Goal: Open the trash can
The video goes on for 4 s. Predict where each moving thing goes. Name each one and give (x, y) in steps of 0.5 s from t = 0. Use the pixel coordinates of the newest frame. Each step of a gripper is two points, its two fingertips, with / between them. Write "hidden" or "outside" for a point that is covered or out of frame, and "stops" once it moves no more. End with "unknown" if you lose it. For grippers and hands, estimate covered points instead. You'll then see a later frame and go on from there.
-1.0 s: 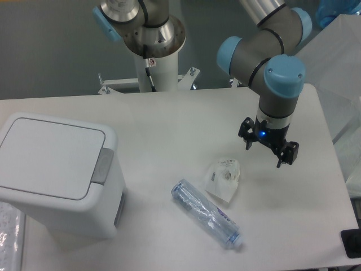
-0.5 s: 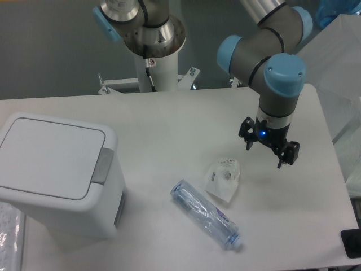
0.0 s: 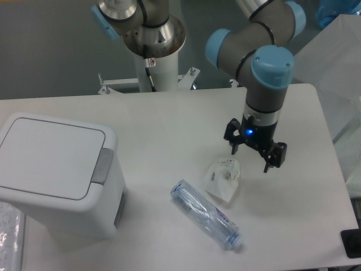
white trash can lid: (50, 158) (50, 158) (50, 158) (50, 158) (50, 158) (50, 158) (42, 150) (16, 134) (7, 132)
gripper: (269, 169)/(239, 152) (238, 175)/(205, 160) (207, 171)/(170, 157) (169, 167)/(128, 154) (152, 172)/(108, 160) (147, 179)/(104, 168) (149, 184)/(107, 173) (149, 185)/(107, 174) (155, 184)/(111, 173)

